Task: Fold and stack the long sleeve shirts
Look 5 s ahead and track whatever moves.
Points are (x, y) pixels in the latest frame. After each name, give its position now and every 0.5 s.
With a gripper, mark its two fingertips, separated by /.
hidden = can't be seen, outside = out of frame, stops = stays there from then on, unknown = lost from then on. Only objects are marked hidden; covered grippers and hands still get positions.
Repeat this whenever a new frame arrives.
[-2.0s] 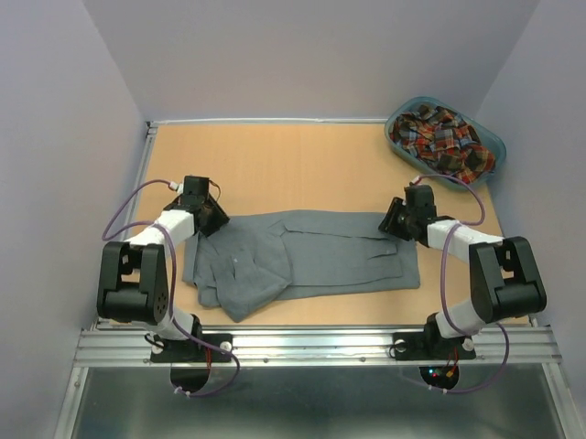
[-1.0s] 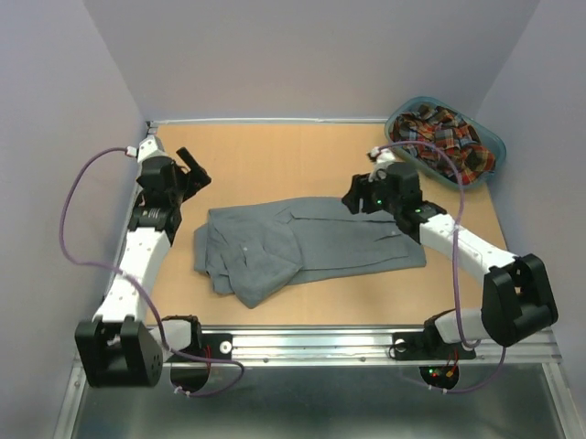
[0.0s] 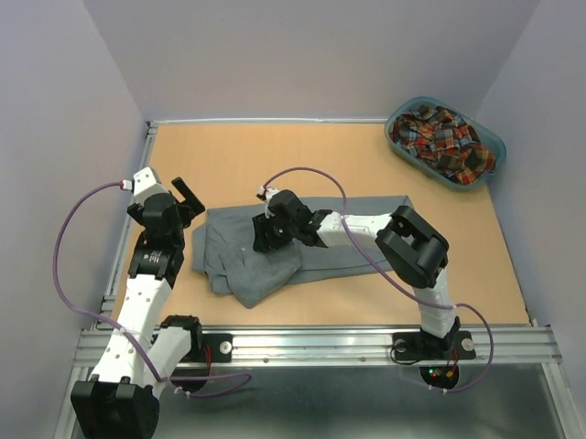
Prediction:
robot's left gripper: (162, 211)/(191, 195) (164, 211)/(192, 195) (166, 211)/(195, 196) (168, 208)/(197, 194) (188, 215)/(212, 202) (205, 223)/(224, 213) (204, 226)/(222, 217) (202, 226)/(221, 216) (200, 226)/(218, 216) (198, 218)/(221, 205) (180, 203)/(208, 190)
robot's right gripper: (253, 249)/(264, 244) (249, 257)/(255, 254) (243, 248)/(243, 248) (244, 251)/(250, 245) (317, 205)/(330, 203) (386, 204)/(397, 209) (386, 216)/(396, 221) (392, 219)/(392, 219) (398, 214)/(398, 214) (391, 206)/(404, 210) (301, 232)/(312, 223)

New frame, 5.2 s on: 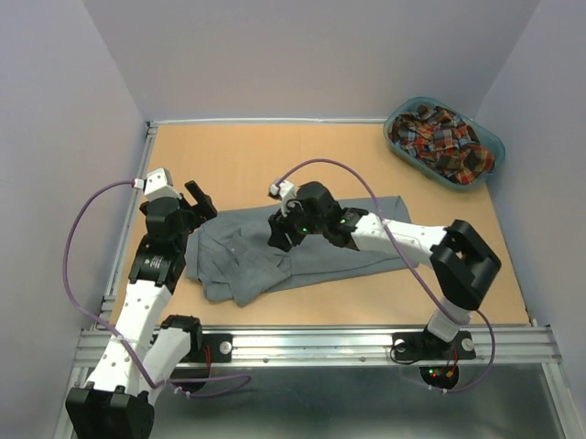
robot's left gripper: (178, 209)/(207, 197) (172, 213)/(201, 199) (172, 213)/(200, 199) (179, 216)/(208, 202) (175, 218)/(203, 204) (175, 220)/(203, 205) (206, 233)/(228, 217) (220, 247)/(238, 232) (223, 250)/(230, 243) (221, 249)/(229, 243) (220, 260)/(230, 251)
robot's right gripper: (268, 243)/(276, 232) (239, 263)/(246, 250) (230, 269)/(238, 255) (238, 253)/(248, 237) (226, 249)/(235, 235) (223, 254)/(231, 240) (264, 232)/(283, 213) (296, 231)/(317, 214) stops

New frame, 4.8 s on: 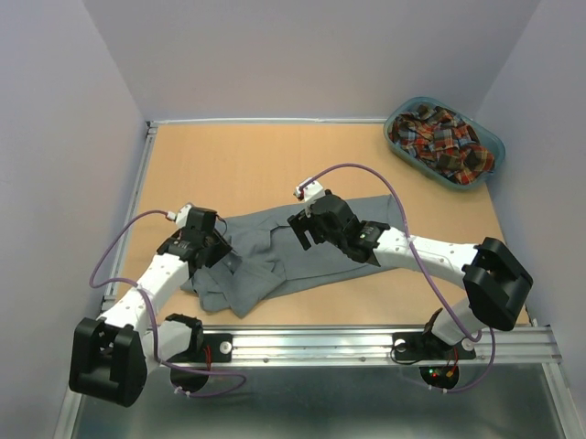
robot's left gripper: (221, 255)/(229, 249) (214, 261)/(225, 251) (212, 271)/(223, 261) (216, 268)/(217, 267) (190, 223)/(190, 222) (176, 207)/(177, 206) (170, 196)/(171, 196) (232, 160)/(233, 160) (325, 194)/(326, 194) (339, 197)/(346, 217) (268, 150)/(296, 156)
robot's right gripper: (298, 230)/(320, 213) (299, 231)/(321, 215) (302, 233)/(323, 217) (302, 234)/(324, 218) (299, 235)/(321, 218) (296, 238)/(317, 223) (298, 234)/(320, 220) (314, 223)/(339, 212) (355, 213)/(384, 211) (362, 214)/(391, 213) (347, 220)/(370, 218)

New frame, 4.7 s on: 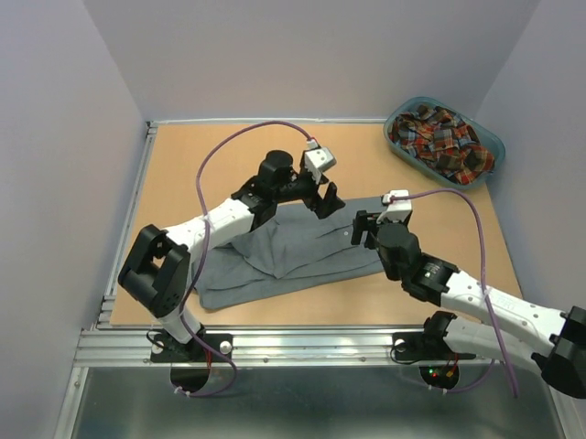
robot's left gripper: (329, 180)/(344, 202) (220, 176)/(248, 172) (209, 213)/(235, 205) (211, 221)/(236, 213) (213, 228)/(237, 219) (212, 227)/(237, 219) (209, 227)/(235, 219) (200, 217)/(220, 202) (213, 242)/(224, 229) (217, 240)/(225, 230) (216, 247)/(225, 235)
robot's right gripper: (355, 218)/(383, 216) (347, 215)/(367, 216) (343, 216)/(354, 219) (342, 218)/(346, 219) (350, 206)/(350, 206) (364, 209)/(364, 209) (362, 210)/(371, 211) (307, 226)/(318, 218) (293, 248)/(301, 239) (285, 260)/(290, 251) (282, 263)/(286, 253)

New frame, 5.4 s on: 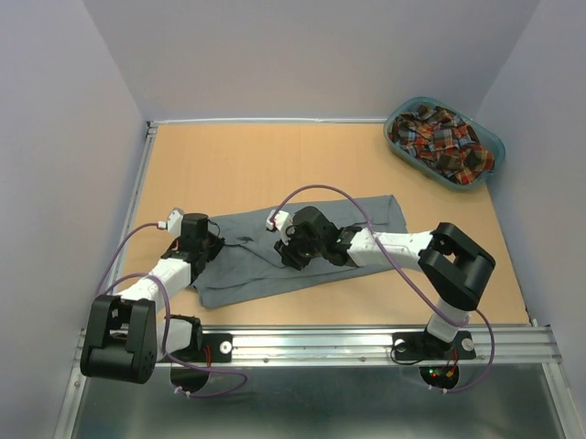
grey long sleeve shirt: (293, 249) (293, 249) (293, 249) (293, 251) (293, 252) (293, 253) (292, 255) (292, 252) (286, 244) (278, 236) (270, 237)
robot's left gripper: (220, 242)/(221, 240) (219, 238)/(219, 238) (214, 237)/(214, 237) (204, 245)/(216, 232) (224, 230)/(242, 218) (258, 255)/(269, 250) (241, 256)/(252, 249) (221, 247)/(232, 236) (222, 227)/(232, 217) (228, 179)/(239, 170) (222, 166)/(243, 155)
robot's right gripper: (281, 263)/(284, 256) (283, 260)/(283, 260) (287, 260)/(287, 260) (290, 277)/(294, 265) (326, 223)/(340, 216) (346, 222)/(361, 220) (344, 223)/(358, 222) (346, 224)/(359, 225) (355, 229)/(369, 230) (325, 260)/(339, 257) (311, 280)/(325, 273)

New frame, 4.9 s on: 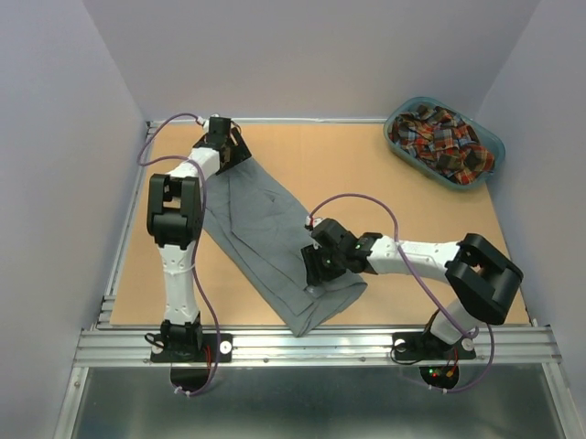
grey long sleeve shirt: (270, 237) (270, 237) (270, 232) (269, 221) (268, 210) (268, 210) (268, 210) (268, 210) (266, 216) (274, 219) (266, 198)
robot's left gripper: (227, 167)/(246, 156) (202, 185)/(222, 169) (219, 218)/(238, 205) (228, 180)/(248, 170) (211, 170)/(235, 157) (224, 245)/(248, 230) (237, 280)/(257, 267) (243, 290)/(255, 283) (255, 296)/(255, 296) (261, 292)/(261, 292) (251, 251)/(251, 251)
robot's right gripper: (308, 282)/(322, 276) (323, 266)/(338, 259) (323, 276)/(335, 268) (304, 267)/(316, 262) (304, 253)/(324, 248) (315, 243)/(341, 240) (323, 267)/(340, 269) (318, 270)/(332, 272) (326, 278)/(326, 278) (335, 273)/(335, 273) (319, 220)/(319, 220)

